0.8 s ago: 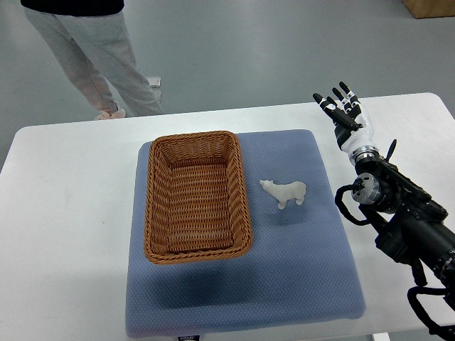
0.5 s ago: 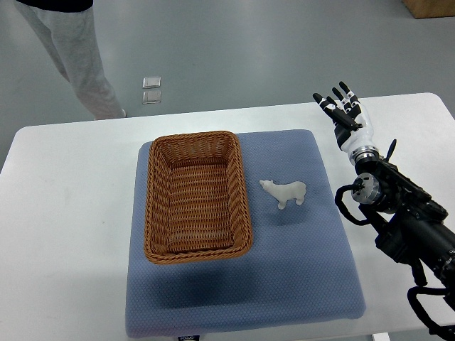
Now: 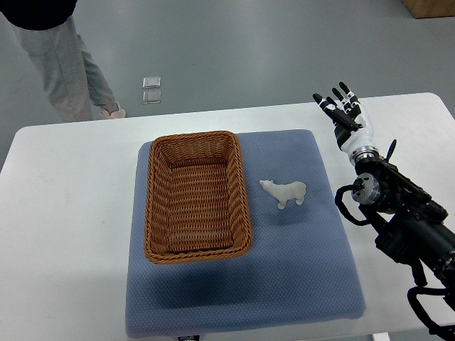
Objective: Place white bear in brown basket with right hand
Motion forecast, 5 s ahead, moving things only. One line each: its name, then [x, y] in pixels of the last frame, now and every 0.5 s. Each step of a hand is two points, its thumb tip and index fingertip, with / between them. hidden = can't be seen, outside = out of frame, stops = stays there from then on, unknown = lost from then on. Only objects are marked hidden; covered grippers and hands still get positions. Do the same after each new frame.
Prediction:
white toy bear: [284, 193] [284, 193] [284, 193] [284, 193] [284, 193] [284, 193] [284, 193] [284, 194] [284, 196] [285, 193] [260, 167]
right robot hand: [315, 96]/[341, 83] [318, 94]/[344, 82] [315, 80]/[340, 56] [300, 86]/[313, 42] [307, 153]/[276, 108] [308, 186]/[263, 152] [303, 199]/[259, 167] [298, 209]/[257, 177] [293, 210]/[263, 184] [288, 203]/[270, 183] [266, 178]/[245, 158]

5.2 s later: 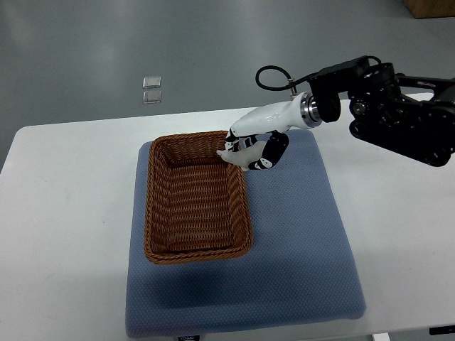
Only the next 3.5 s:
white toy bear: [242, 156] [189, 197] [192, 201] [194, 205] [196, 208] stops
right robot hand: [250, 167]/[227, 148] [202, 207]/[173, 192] [206, 210]/[174, 196] [210, 213]/[175, 199] [209, 215]/[169, 198] [193, 190]/[153, 155] [218, 111]/[215, 60] [260, 94]/[286, 62]

